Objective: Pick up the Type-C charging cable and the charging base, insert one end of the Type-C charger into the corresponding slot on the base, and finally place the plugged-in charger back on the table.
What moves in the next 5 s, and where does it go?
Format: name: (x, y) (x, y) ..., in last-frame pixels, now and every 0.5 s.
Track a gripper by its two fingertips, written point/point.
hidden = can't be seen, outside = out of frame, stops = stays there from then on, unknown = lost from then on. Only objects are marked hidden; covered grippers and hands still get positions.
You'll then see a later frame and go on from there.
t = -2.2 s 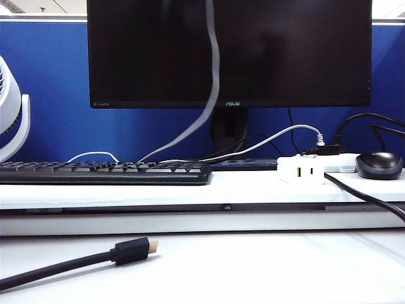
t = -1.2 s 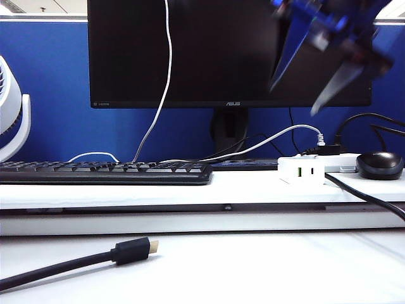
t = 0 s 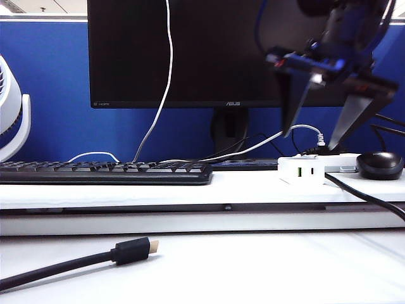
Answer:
white charger block: (301, 171) (301, 171) (299, 170) (288, 168) (223, 110) (196, 21) hidden hidden hidden (221, 37) (278, 118)
white Type-C cable: (162, 103) (162, 103) (163, 103) (163, 103) (163, 103) (146, 101) (90, 87) (96, 87) (94, 87) (93, 87) (97, 87)
robot's right gripper: (284, 141)/(334, 152) (270, 163)/(319, 175) (270, 178)/(319, 189) (267, 176)/(294, 186) (206, 114)/(224, 137) outside/(191, 27) outside outside outside outside/(202, 9) (290, 153)/(308, 150)

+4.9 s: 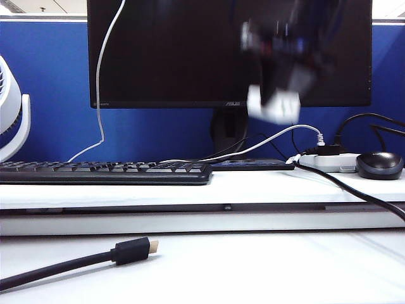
white charger block: (273, 105) (291, 157) (272, 166) (259, 168) (186, 137) (140, 153) (137, 155) (125, 156) (160, 124) (166, 142) (165, 151)
robot's right gripper: (266, 118)/(284, 120) (288, 175)/(300, 162) (239, 133)/(270, 115) (247, 183)/(261, 179) (143, 86)/(156, 106) (132, 129)/(164, 169) (110, 88)/(151, 120) (111, 176)/(151, 169) (154, 96)/(169, 117) (147, 134)/(179, 179) (158, 104)/(194, 137)

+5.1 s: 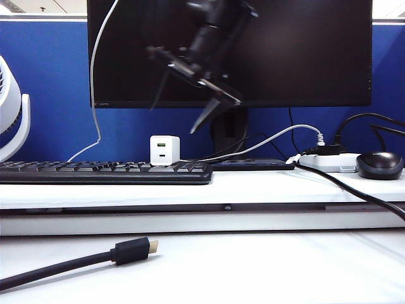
white charger block: (165, 151) (165, 151) (165, 151) (155, 151) (149, 151) (148, 148) (143, 140) (158, 77) hidden hidden hidden
white Type-C cable: (92, 87) (91, 87) (92, 87) (91, 87) (91, 87) (88, 87) (90, 87) (87, 87) (77, 89) (63, 87) (69, 87)
robot's right gripper: (149, 111)/(190, 136) (147, 141)/(194, 154) (144, 159)/(193, 171) (135, 157)/(154, 165) (124, 146)/(161, 158) (124, 153)/(163, 158) (138, 170)/(156, 171) outside outside stops

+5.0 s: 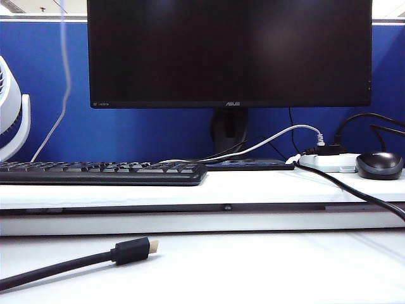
white Type-C cable: (68, 87) (72, 87) (77, 88) (78, 89) (78, 89) (76, 88) (75, 88) (77, 88) (73, 87) (64, 86) (60, 85)
robot's right gripper: outside outside outside outside outside outside outside outside outside outside (212, 26)/(226, 35)

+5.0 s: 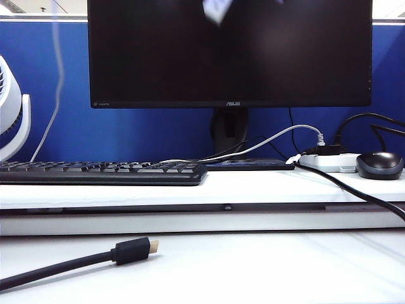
white charger block: (217, 6) (250, 129) (257, 162) (251, 164) hidden hidden hidden hidden hidden hidden hidden
robot's right gripper: (210, 12)/(223, 22) (240, 160)/(256, 161) (242, 186)/(264, 188) (234, 164)/(260, 166) (228, 173)/(244, 176) outside stops

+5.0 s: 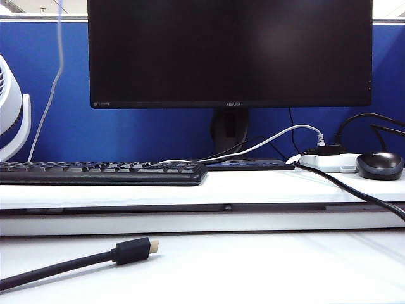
white Type-C cable: (54, 83) (48, 82) (42, 82) (39, 82) (38, 82) (39, 82) (37, 82) (38, 82) (39, 82) stops

